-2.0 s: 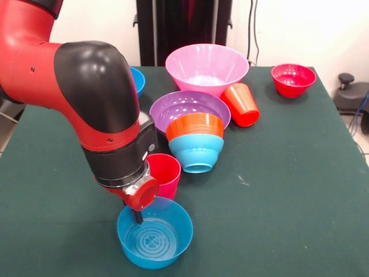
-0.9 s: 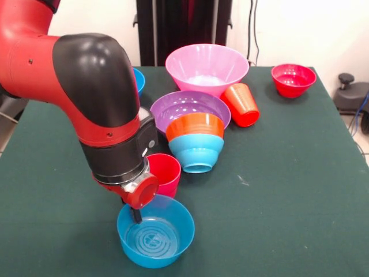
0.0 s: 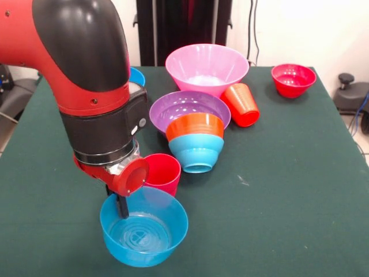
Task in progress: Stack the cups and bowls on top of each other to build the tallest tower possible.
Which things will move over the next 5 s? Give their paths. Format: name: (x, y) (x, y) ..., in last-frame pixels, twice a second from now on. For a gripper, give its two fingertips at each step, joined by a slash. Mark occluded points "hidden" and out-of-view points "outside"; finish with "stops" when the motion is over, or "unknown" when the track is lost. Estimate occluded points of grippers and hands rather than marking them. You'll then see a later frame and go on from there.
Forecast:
translucent blue bowl: (144, 226) (147, 216) (157, 193) (163, 178) (166, 167) (172, 155) (173, 148) (164, 145) (157, 143) (155, 145) (156, 153)
gripper: (119, 214)/(119, 214) (122, 203)/(122, 203) (135, 180)/(135, 180) (139, 166)/(139, 166) (143, 156)/(143, 156) (150, 145)/(150, 145) (152, 138)/(152, 138) (143, 136)/(143, 136) (135, 134)/(135, 134) (136, 135)/(136, 135) (137, 145)/(137, 145)

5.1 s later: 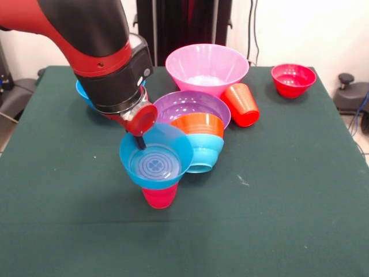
translucent blue bowl: (156, 155) (159, 155) (156, 151) (153, 148) (152, 147) (154, 143) (156, 142) (163, 139) (165, 137) (164, 139) (161, 143)
gripper: (137, 148)/(137, 148) (137, 146)/(137, 146) (135, 141)/(135, 141) (133, 139)/(133, 139) (132, 137)/(132, 137) (135, 134)/(135, 134) (138, 133)/(138, 133) (145, 129)/(145, 129) (146, 129)/(146, 129) (145, 129)/(145, 129) (141, 136)/(141, 136)

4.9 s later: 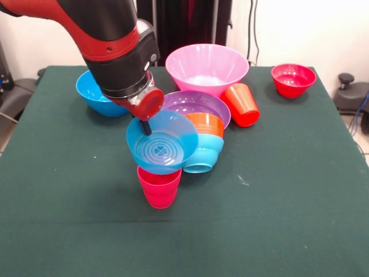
translucent blue bowl: (162, 142) (159, 148) (160, 149) (161, 149) (161, 149) (162, 149) (165, 149) stops
gripper: (143, 133)/(143, 133) (139, 140)/(139, 140) (141, 142)/(141, 142) (141, 141)/(141, 141) (141, 141)/(141, 141) (141, 141)/(141, 141) (144, 141)/(144, 141) (146, 141)/(146, 141) stops

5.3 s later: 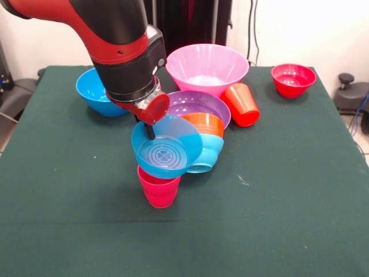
translucent blue bowl: (167, 146) (167, 146) (167, 146) (167, 146) (167, 146) (166, 144) (166, 142) (166, 141) (167, 144) (170, 148) (175, 152)
red plastic cup: (160, 179) (160, 179) (160, 179) (160, 179) (160, 179) (161, 179) (163, 180) (165, 180) (164, 181) (165, 179) (168, 179)
gripper: (147, 137)/(147, 137) (146, 137)/(146, 137) (147, 137)/(147, 137) (147, 137)/(147, 137) (147, 137)/(147, 137) (144, 137)/(144, 137) (143, 137)/(143, 137) (142, 137)/(142, 137) (142, 139)/(142, 139) (144, 144)/(144, 144) (149, 147)/(149, 147)

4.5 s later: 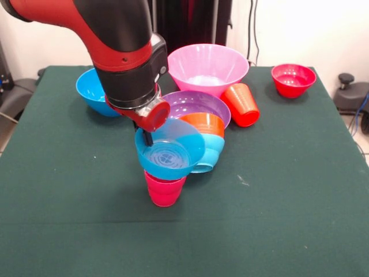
translucent blue bowl: (170, 148) (175, 152) (174, 151) (174, 151) (172, 152) (169, 154) (168, 152) (164, 145) (162, 139) (160, 138) (155, 144)
gripper: (144, 144)/(144, 144) (149, 147)/(149, 147) (148, 146)/(148, 146) (148, 146)/(148, 146) (146, 148)/(146, 148) (144, 147)/(144, 147) (144, 146)/(144, 146) (143, 138)/(143, 138) (141, 129)/(141, 129) (142, 128)/(142, 128) (136, 135)/(136, 135)

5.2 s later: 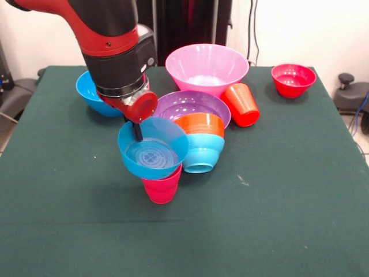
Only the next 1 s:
translucent blue bowl: (153, 148) (163, 151) (174, 149)
gripper: (135, 139)/(135, 139) (144, 143)/(144, 143) (155, 141)/(155, 141)

